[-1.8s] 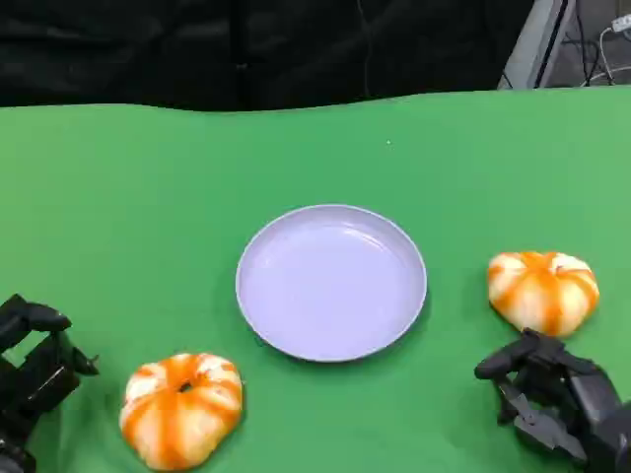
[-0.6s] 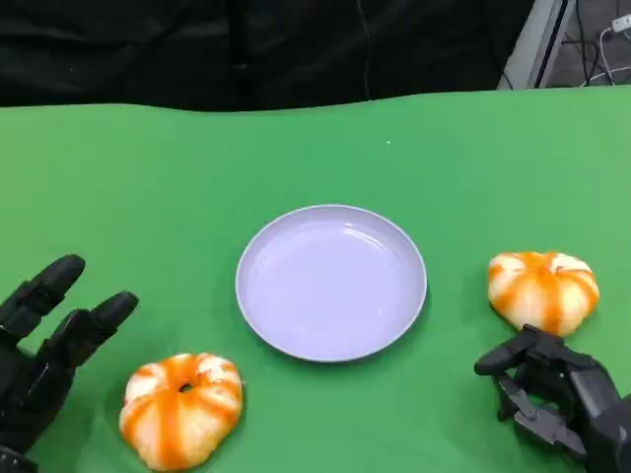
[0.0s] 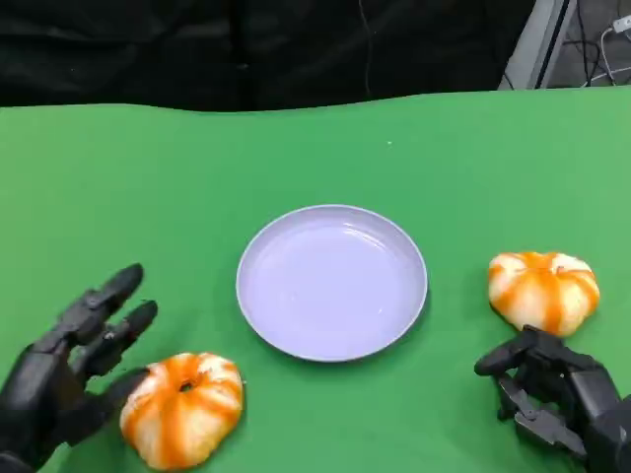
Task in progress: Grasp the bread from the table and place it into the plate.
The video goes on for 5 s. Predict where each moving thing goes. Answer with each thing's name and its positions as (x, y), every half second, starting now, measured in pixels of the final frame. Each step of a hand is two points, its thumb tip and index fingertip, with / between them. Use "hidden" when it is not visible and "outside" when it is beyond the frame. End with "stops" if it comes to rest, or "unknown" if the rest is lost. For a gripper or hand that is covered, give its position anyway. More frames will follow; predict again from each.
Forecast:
orange-striped bread roll: (181, 411) (182, 408) (182, 404) (182, 403) (182, 406) (181, 401) (179, 396) (171, 392) (165, 380) (170, 362) (180, 345)
left robot hand: (146, 371)/(139, 269) (166, 398)/(169, 297) (187, 425)/(199, 326) (202, 446)/(222, 348) (200, 452)/(225, 352) (199, 435)/(221, 353) (198, 417)/(216, 354) (195, 410)/(209, 359) (190, 398)/(200, 352) (194, 381)/(203, 339) (202, 366)/(211, 325)

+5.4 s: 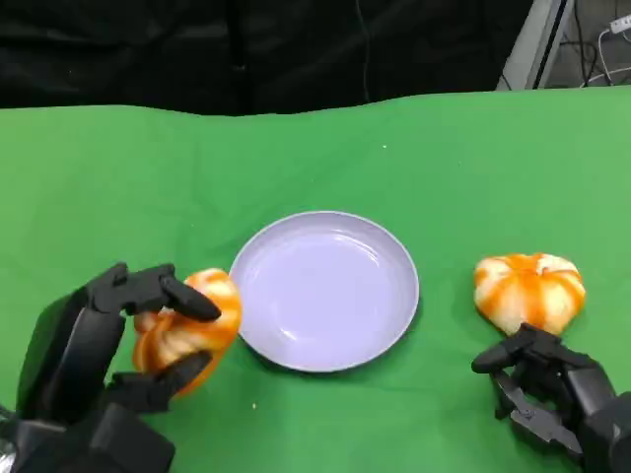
orange-striped bread roll: (187, 333) (225, 310) (264, 300) (303, 289) (324, 284) (319, 285) stops
left robot hand: (209, 356)/(218, 315) (244, 333)/(251, 293) (282, 325)/(293, 282) (321, 317)/(335, 271) (341, 314)/(358, 263) (333, 318)/(355, 258) (338, 325)/(353, 239) (345, 301)/(349, 217) (329, 261)/(339, 185) (257, 256)/(283, 176) (153, 299)/(193, 209)

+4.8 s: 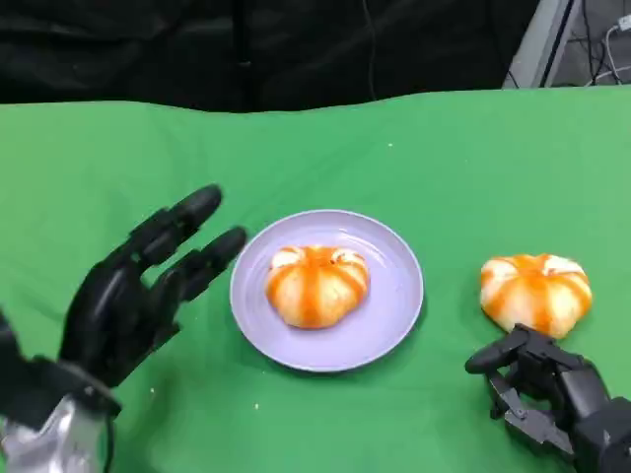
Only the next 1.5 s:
left robot hand: (179, 279)/(217, 191) (112, 329)/(157, 235) (99, 351)/(134, 260) (86, 373)/(112, 285)

